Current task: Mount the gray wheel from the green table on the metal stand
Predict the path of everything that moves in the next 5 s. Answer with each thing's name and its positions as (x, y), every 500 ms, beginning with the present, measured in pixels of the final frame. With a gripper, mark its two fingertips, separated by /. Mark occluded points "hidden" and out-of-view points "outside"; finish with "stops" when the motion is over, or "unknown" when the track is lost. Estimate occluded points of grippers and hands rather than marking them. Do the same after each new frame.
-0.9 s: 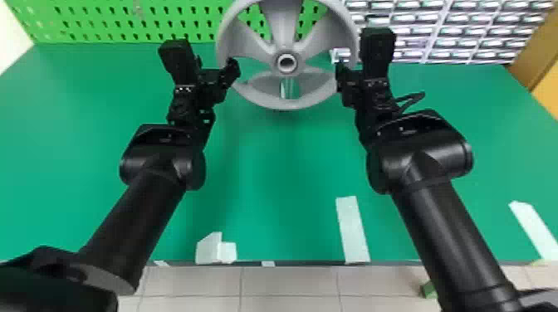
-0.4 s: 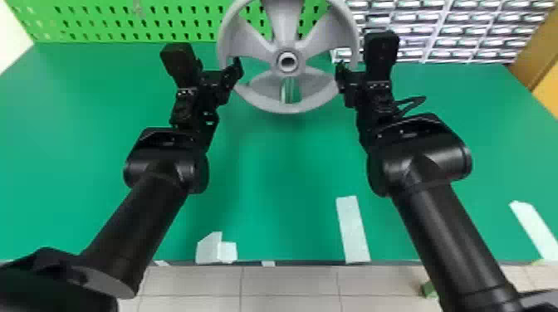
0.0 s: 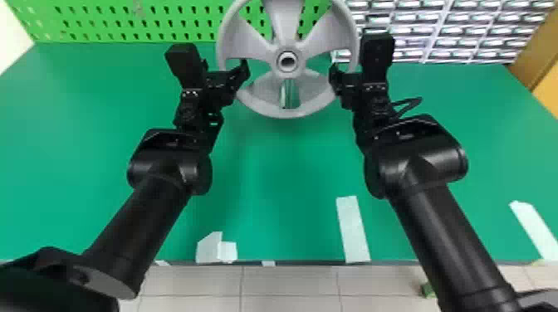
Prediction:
robot's left gripper: (208, 56)/(245, 54) (208, 57)/(249, 56) (208, 58)/(250, 57) (207, 58)/(249, 59) (199, 64)/(242, 64) (189, 72)/(233, 72) (172, 81)/(218, 81) (154, 85)/(202, 86) (139, 85)/(188, 86) (127, 87)/(177, 88) (121, 89)/(172, 90)
robot's right gripper: (341, 59)/(374, 57) (333, 63)/(380, 59) (332, 63)/(382, 60) (333, 62)/(383, 59) (333, 62)/(384, 60) (335, 71)/(386, 70) (334, 78)/(386, 76) (340, 82)/(391, 80) (346, 84)/(397, 81) (353, 87)/(404, 86) (357, 92)/(408, 91)

